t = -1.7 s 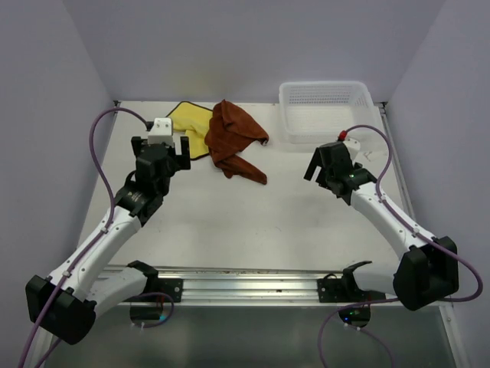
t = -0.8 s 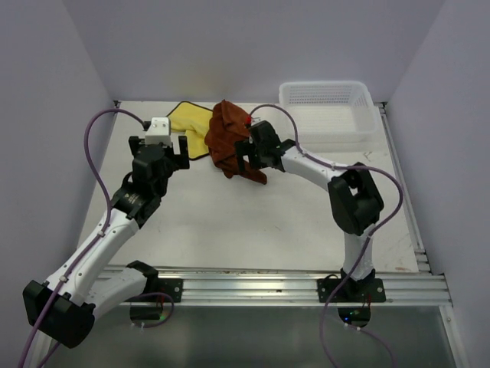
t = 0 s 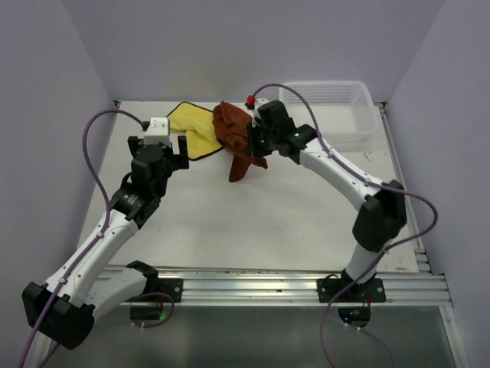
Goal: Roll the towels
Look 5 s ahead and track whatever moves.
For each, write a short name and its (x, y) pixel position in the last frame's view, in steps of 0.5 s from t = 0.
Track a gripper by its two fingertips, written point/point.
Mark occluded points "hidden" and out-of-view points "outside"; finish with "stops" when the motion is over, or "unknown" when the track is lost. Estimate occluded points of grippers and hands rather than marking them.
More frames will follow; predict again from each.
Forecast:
brown towel: (239, 139) (250, 156) (261, 173) (267, 185) (260, 187) (241, 186) stops
robot's left gripper: (150, 147)/(181, 146) (153, 146)/(183, 147) (164, 149)/(193, 152) (164, 147)/(193, 150) (157, 144)/(188, 145) (151, 166)/(181, 165) (161, 177)/(189, 176) (191, 195)/(210, 194) (200, 211)/(216, 210) (192, 214)/(210, 212) (197, 201)/(197, 201)
robot's right gripper: (247, 151)/(247, 151) (280, 196)/(280, 196) (279, 204)/(294, 200) (285, 225)/(293, 225) (230, 207)/(230, 207) (198, 194)/(207, 195) (234, 153)/(246, 156) (268, 177)/(278, 179) (277, 178)/(286, 181) stops

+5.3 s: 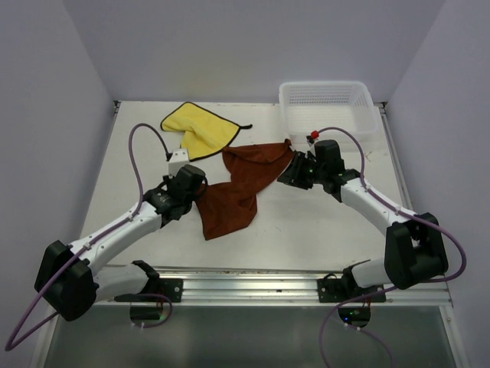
brown towel: (240, 186) (240, 186) (241, 186) (242, 186) (242, 185) (242, 185) (243, 185) (243, 185) (241, 185) (232, 188) (220, 186)
robot's left gripper: (183, 189)/(183, 189) (193, 182)/(193, 182) (208, 186)/(208, 186) (213, 190)/(213, 190) (215, 192)/(215, 192) (208, 194)/(214, 195) (206, 194)/(213, 196) (204, 197)/(204, 197) (188, 186)/(188, 186) (158, 181)/(158, 181) (141, 178)/(141, 178)
robot's right gripper: (279, 179)/(284, 182) (257, 190)/(264, 190) (231, 191)/(240, 188) (214, 194)/(224, 189) (213, 186)/(213, 186) (220, 186)/(220, 186) (222, 182)/(222, 182) (223, 184)/(223, 184) (224, 186)/(230, 184) (252, 144)/(261, 144) (261, 166)/(271, 165)

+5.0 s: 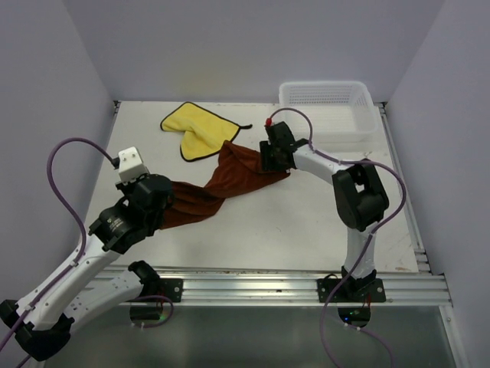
brown towel: (219, 186) (219, 185) (219, 184) (230, 184) (249, 191) (240, 209) (252, 207) (245, 186) (243, 160) (244, 177) (245, 200)
robot's left gripper: (141, 178)/(141, 178) (135, 178)/(135, 178) (135, 177)/(135, 177) (141, 170)/(141, 170) (125, 164)/(125, 164) (129, 175)/(129, 175) (141, 176)/(141, 176) (142, 145)/(142, 145) (149, 128)/(149, 128) (134, 150)/(134, 150) (129, 149)/(129, 149)
robot's right gripper: (264, 169)/(274, 168) (287, 166)/(297, 166) (290, 167)/(290, 167) (330, 141)/(330, 141) (369, 159)/(369, 159) (371, 175)/(371, 175) (364, 173)/(364, 173) (345, 145)/(345, 145) (335, 121)/(335, 121) (363, 142)/(363, 142) (367, 151)/(367, 151)

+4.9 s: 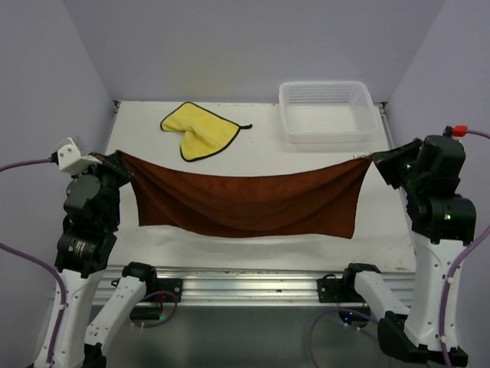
brown towel: (245, 202) (244, 190) (244, 184) (243, 188) (242, 191) (242, 193) (242, 194) stops
robot's left gripper: (120, 151)/(120, 151) (162, 157)/(162, 157) (163, 147)/(163, 147) (151, 153)/(151, 153) (149, 160)/(149, 160) (146, 174)/(146, 174) (143, 179)/(143, 179) (142, 187)/(142, 187) (142, 193)/(142, 193) (139, 188)/(139, 188) (137, 188)/(137, 188)
robot's right gripper: (374, 154)/(374, 154) (341, 158)/(341, 158) (339, 147)/(339, 147) (341, 164)/(341, 164) (344, 172)/(344, 172) (342, 188)/(342, 188) (341, 197)/(341, 197) (339, 201)/(339, 201) stops

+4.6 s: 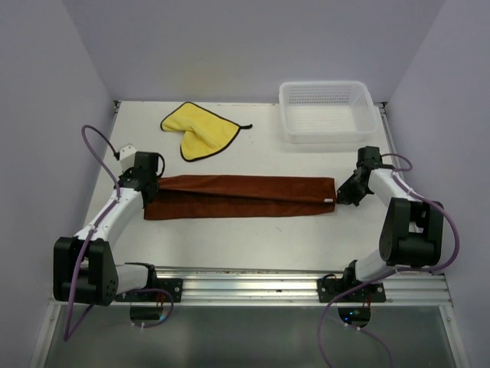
robot's left gripper: (139, 189)/(139, 189) (137, 191)/(137, 191) (143, 199)/(143, 199) (139, 200)/(143, 197) (140, 188)/(150, 183) (134, 181)/(143, 176) (141, 180)/(146, 177) (143, 182)/(148, 179) (142, 188)/(148, 185) (144, 187)/(144, 187) (143, 180)/(143, 180)
robot's right gripper: (338, 202)/(338, 202) (338, 202)/(338, 202) (336, 201)/(340, 204) (334, 196)/(344, 206) (335, 187)/(343, 195) (316, 185)/(319, 186) (315, 197)/(317, 198) stops

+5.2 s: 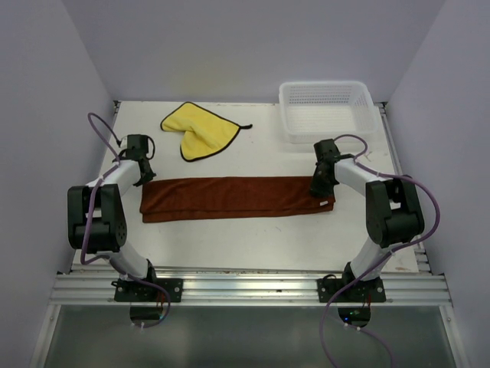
brown towel: (237, 198) (237, 198) (237, 198) (237, 198) (237, 198) (254, 197) (275, 197) (264, 197) (251, 198) (245, 199) (242, 201)
robot's left gripper: (141, 182)/(143, 181) (130, 154)/(142, 148) (146, 164)/(173, 158) (145, 160)/(173, 155) (146, 160)/(173, 155) (146, 160)/(173, 155) (148, 160)/(175, 156) stops
robot's right gripper: (313, 195)/(317, 196) (306, 191)/(316, 194) (339, 182)/(350, 189) (328, 196)/(339, 203) (330, 198)/(333, 200) (351, 196)/(351, 196) (370, 167)/(370, 167) (308, 156)/(308, 156) (244, 171)/(244, 171) (217, 179)/(217, 179) (205, 188)/(205, 188)

